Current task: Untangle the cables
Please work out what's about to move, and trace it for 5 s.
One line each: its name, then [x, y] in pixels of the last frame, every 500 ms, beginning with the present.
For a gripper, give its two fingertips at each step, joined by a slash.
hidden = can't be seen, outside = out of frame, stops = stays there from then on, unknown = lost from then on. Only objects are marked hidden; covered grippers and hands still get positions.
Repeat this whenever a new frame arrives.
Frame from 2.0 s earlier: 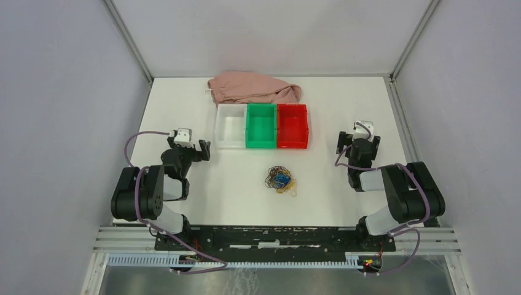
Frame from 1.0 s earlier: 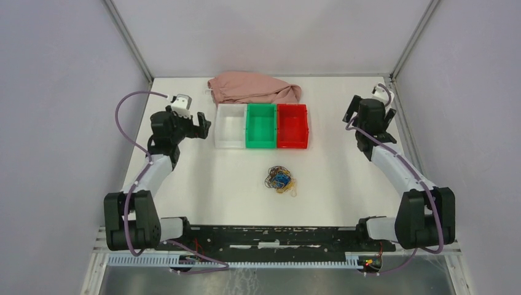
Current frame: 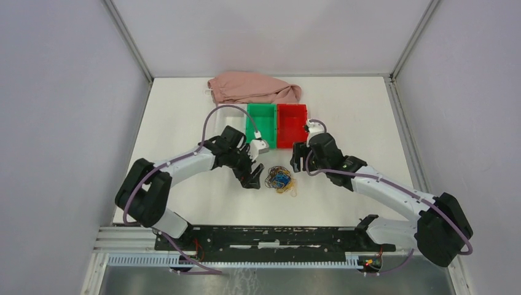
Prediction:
tangled multicolour cable bundle: [280, 179] [280, 179] [280, 179] [280, 179] [280, 179] [280, 179] [281, 179] [274, 176] [262, 174] stops
thin dark brown cable: [277, 177] [277, 177] [277, 177] [277, 177] [277, 177] [277, 177] [277, 177] [271, 171] [259, 170] stops
thin dark brown cable: [278, 176] [278, 176] [278, 176] [278, 176] [278, 176] [278, 176] [278, 176] [272, 173] [260, 174] stops
robot's left gripper: [251, 172]/[259, 187] [264, 170]/[269, 180] [268, 174]/[269, 175] [266, 167]/[266, 167] [260, 180]/[264, 186] [266, 179]/[268, 183] [265, 176]/[265, 176] [264, 154]/[264, 154] [258, 155]/[258, 155] [257, 156]/[257, 156] [258, 141]/[258, 141]
robot's right gripper: [291, 162]/[307, 158] [295, 159]/[311, 156] [296, 159]/[311, 157] [291, 161]/[307, 157] [288, 162]/[304, 158] [289, 161]/[304, 157] [291, 161]/[302, 158] [277, 165]/[292, 159] [264, 162]/[279, 154] [258, 157]/[272, 150] [253, 156]/[265, 152]

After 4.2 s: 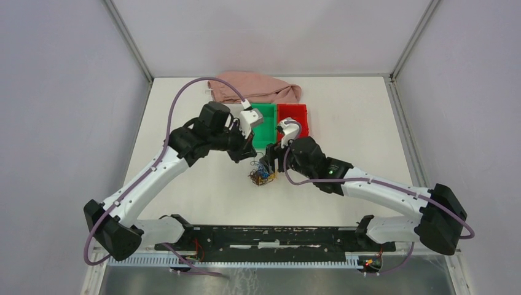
tangled multicolour cable bundle: [262, 174] [262, 175] [262, 177] [262, 179] [261, 181] [261, 183] [261, 183] [260, 181] [249, 172] [237, 170] [245, 175]
thin dark brown cable: [259, 170] [258, 171] [258, 172] [257, 173] [257, 174] [256, 174] [256, 174] [255, 172] [249, 159] [239, 162] [245, 161]
thin dark brown cable: [260, 174] [260, 176] [260, 178] [260, 180] [260, 182] [260, 183] [260, 183] [258, 182] [248, 173] [236, 171] [244, 175]
robot's left gripper: [256, 155]/[256, 155] [259, 150]/[259, 150] [255, 133]/[255, 133] [237, 113]/[238, 115] [231, 161]/[245, 175] [228, 162]/[243, 168] [236, 166]/[245, 169] [241, 164]/[241, 164] [242, 139]/[242, 139] [242, 149]/[242, 149] [247, 142]/[247, 142]
robot's right gripper: [260, 159]/[275, 151] [256, 157]/[269, 152] [253, 158]/[266, 154] [268, 173]/[280, 170] [269, 168]/[281, 164] [270, 165]/[282, 161] [271, 164]/[283, 161] [272, 164]/[284, 160] [258, 166]/[275, 159] [248, 159]/[264, 153] [245, 156]/[262, 151]

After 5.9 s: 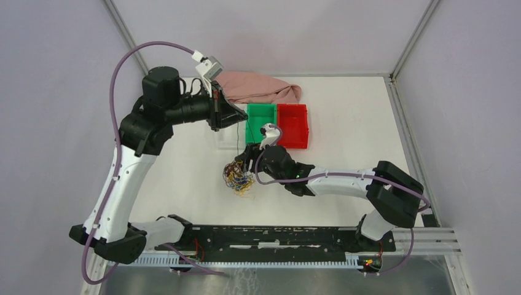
tangled multicolour cable bundle: [239, 178] [243, 175] [240, 170] [237, 167] [236, 167] [236, 170] [250, 178] [265, 184] stops
thin dark brown cable: [242, 153] [247, 143] [234, 125] [231, 113] [237, 111] [219, 109] [212, 105] [223, 114] [233, 119] stops
thin dark brown cable: [237, 175] [246, 170] [243, 168] [240, 167] [239, 168] [239, 172] [254, 179] [270, 184] stops
robot's left gripper: [248, 116]/[248, 116] [239, 98]/[239, 98] [227, 65]/[227, 65] [223, 64]/[223, 64] [222, 67]/[222, 67] [202, 55]/[202, 55] [188, 49]/[188, 49] [208, 62]/[208, 62] [222, 73]/[222, 73] [223, 62]/[223, 62] [224, 57]/[224, 57]
robot's right gripper: [237, 157]/[249, 155] [258, 160]/[271, 157] [269, 170]/[281, 167] [266, 169]/[281, 165] [241, 167]/[256, 160] [216, 164]/[230, 156] [238, 177]/[248, 171] [252, 180]/[267, 173] [252, 172]/[268, 165] [257, 170]/[274, 164] [259, 170]/[276, 164]

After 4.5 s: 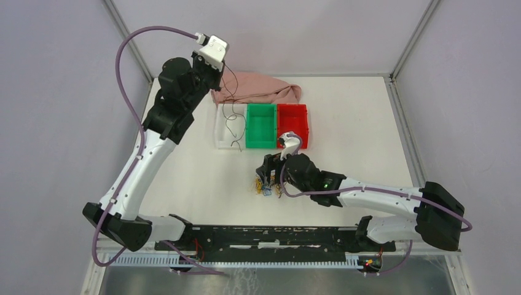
thin dark brown cable: [233, 117] [232, 121] [231, 125] [228, 125] [232, 127] [237, 129] [233, 128] stops
robot's left gripper: [223, 60]/[223, 60] [225, 61]/[225, 61] [216, 82]/[216, 82] [207, 83]/[207, 83] [221, 92]/[221, 92] [225, 102]/[225, 102] [203, 97]/[203, 97] [204, 97]/[204, 97] [206, 99]/[206, 99] [210, 102]/[210, 102] [219, 111]/[219, 111]
robot's right gripper: [257, 169]/[274, 163] [259, 170]/[276, 164] [263, 170]/[280, 165] [264, 169]/[279, 165] [267, 165]/[279, 162] [263, 161]/[275, 159] [259, 160]/[271, 157] [238, 133]/[247, 131] [231, 124]/[235, 124] [223, 124]/[226, 124] [225, 125]/[227, 125]

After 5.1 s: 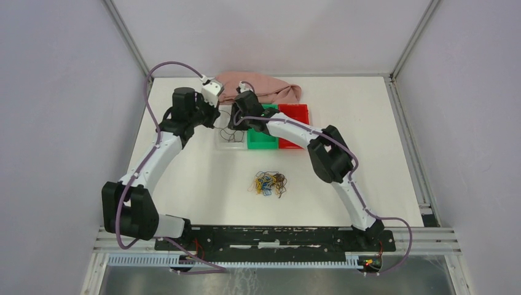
robot's left gripper: [219, 114]/[219, 114] [223, 113]/[223, 113] [238, 117]/[238, 117] [236, 121]/[236, 121] [231, 115]/[242, 121] [230, 101]/[244, 112] [234, 123]/[236, 125] [236, 127]/[236, 127] [237, 123]/[245, 133] [262, 157]/[265, 169] [272, 166]/[274, 175]
robot's right gripper: [229, 126]/[233, 126] [247, 126]/[255, 126] [270, 129]/[278, 130] [274, 132]/[281, 133] [274, 131]/[283, 132] [277, 134]/[285, 135] [278, 138]/[287, 139] [279, 139]/[286, 139] [280, 142]/[288, 142] [290, 155]/[298, 156] [296, 155]/[305, 156]

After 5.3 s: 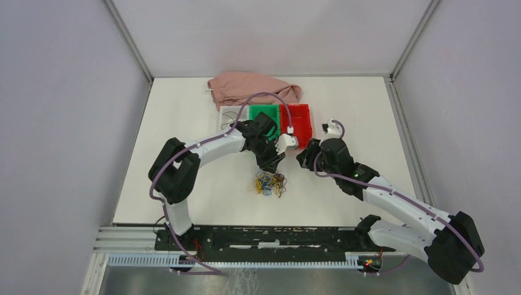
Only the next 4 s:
tangled multicolour cable bundle: [268, 184] [268, 184] [268, 184] [268, 184] [269, 178] [268, 173] [266, 167] [262, 173] [266, 177]
thin dark brown cable: [274, 183] [274, 183] [274, 183] [274, 182] [275, 169] [269, 162] [261, 155] [258, 142] [243, 113]
robot's left gripper: [274, 168]/[275, 172] [275, 166]/[276, 169] [272, 169]/[272, 174] [273, 169]/[273, 169] [274, 149]/[274, 149] [270, 144]/[270, 144] [268, 128]/[268, 128] [261, 100]/[261, 100] [213, 39]/[213, 39]
robot's right gripper: [298, 156]/[306, 157] [298, 156]/[307, 156] [299, 156]/[307, 157] [300, 156]/[308, 157] [287, 155]/[301, 156] [264, 153]/[277, 151] [254, 154]/[263, 152] [255, 164]/[263, 163] [260, 172]/[269, 171]

